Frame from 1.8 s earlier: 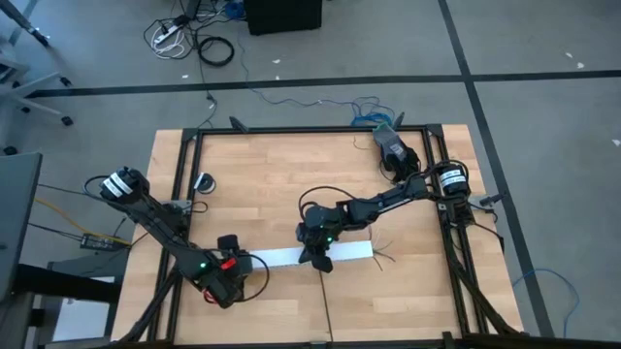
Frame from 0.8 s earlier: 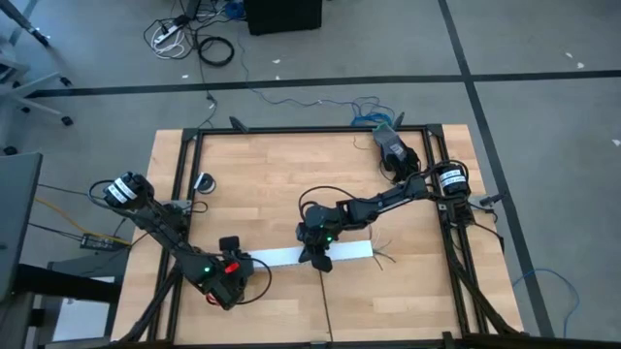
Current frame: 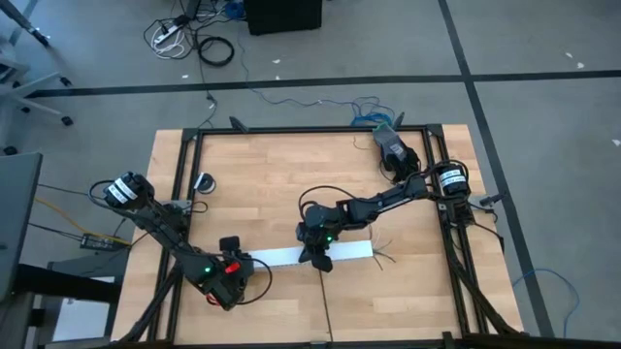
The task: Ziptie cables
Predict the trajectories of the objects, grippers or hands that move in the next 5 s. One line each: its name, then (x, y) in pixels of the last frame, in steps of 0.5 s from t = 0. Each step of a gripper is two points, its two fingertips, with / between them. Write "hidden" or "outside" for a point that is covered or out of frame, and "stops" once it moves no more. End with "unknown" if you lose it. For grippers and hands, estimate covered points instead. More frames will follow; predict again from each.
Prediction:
robot's left gripper: (246, 260)/(247, 272) (247, 260)/(248, 272) (247, 260)/(248, 272) (239, 259)/(240, 271) (237, 253)/(239, 265) (235, 253)/(237, 265) (233, 251)/(238, 262) (224, 255)/(232, 264) (229, 258)/(239, 264) (222, 258)/(232, 264) (229, 260)/(238, 265)
robot's right gripper: (298, 261)/(298, 261) (294, 264)/(294, 264) (294, 263)/(294, 263) (295, 262)/(295, 262) (291, 260)/(290, 258) (303, 259)/(302, 251) (338, 244)/(338, 244) (375, 249)/(375, 249) (384, 249)/(384, 249) (380, 259)/(380, 259) (378, 259)/(378, 259)

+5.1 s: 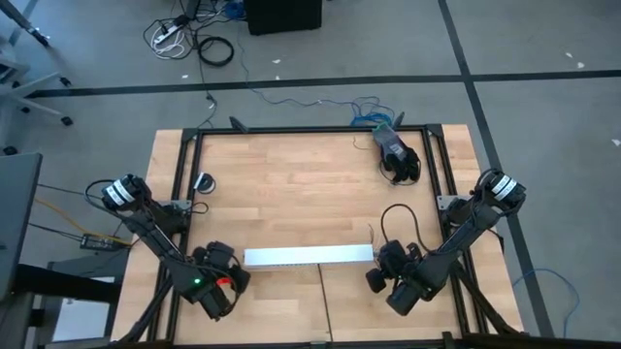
robot's left gripper: (229, 260)/(239, 266) (231, 261)/(241, 267) (229, 256)/(239, 262) (232, 258)/(242, 265) (231, 258)/(241, 264) (235, 259)/(245, 265) (237, 258)/(246, 265) (230, 253)/(240, 260) (227, 251)/(236, 261) (249, 276)/(251, 289) (257, 259)/(258, 268)
robot's right gripper: (378, 260)/(378, 260) (376, 262)/(376, 262) (380, 263)/(380, 263) (377, 259)/(377, 259) (374, 259)/(374, 259) (372, 258)/(372, 258) (370, 258)/(370, 258) (371, 256)/(371, 256) (370, 258)/(370, 258) (351, 277)/(351, 277) (345, 266)/(345, 266)

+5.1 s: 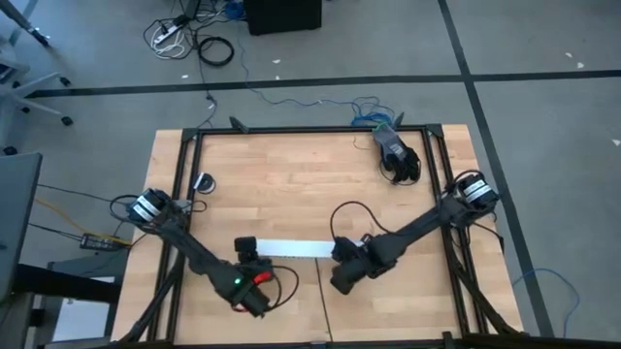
white slotted cable duct: (307, 249) (309, 231) (311, 208) (312, 192) (312, 188) stops
black zip tie: (323, 297) (324, 278) (322, 254) (322, 237) (323, 231) (325, 226) stops
robot's left gripper: (257, 257)/(258, 266) (256, 245)/(257, 254) (261, 219)/(262, 227) (266, 199)/(267, 207) (269, 196)/(270, 204) (259, 190)/(263, 199) (260, 188)/(264, 197) (237, 171)/(241, 180) (226, 169)/(230, 177) (234, 175)/(239, 182) (227, 169)/(233, 175)
robot's right gripper: (344, 265)/(344, 265) (347, 244)/(347, 244) (342, 225)/(342, 225) (342, 198)/(342, 198) (342, 201)/(342, 201) (366, 204)/(366, 204) (380, 219)/(380, 219) (394, 207)/(394, 207) (386, 210)/(386, 210) (384, 211)/(384, 211) (388, 217)/(388, 217)

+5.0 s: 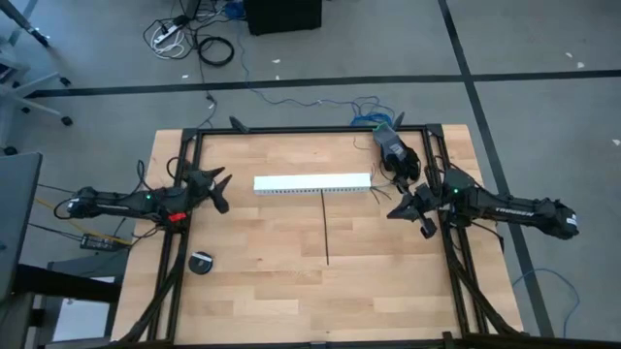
robot's left gripper: (226, 169)/(232, 175) (225, 167)/(230, 173) (239, 185)/(240, 193) stops
robot's right gripper: (387, 216)/(387, 216) (390, 208)/(390, 208) (392, 206)/(392, 206) (389, 207)/(389, 207) (385, 215)/(385, 215) (378, 209)/(378, 209) (378, 205)/(378, 205) (383, 206)/(383, 205) (404, 195)/(404, 195) (404, 197)/(404, 196) (386, 207)/(386, 207)

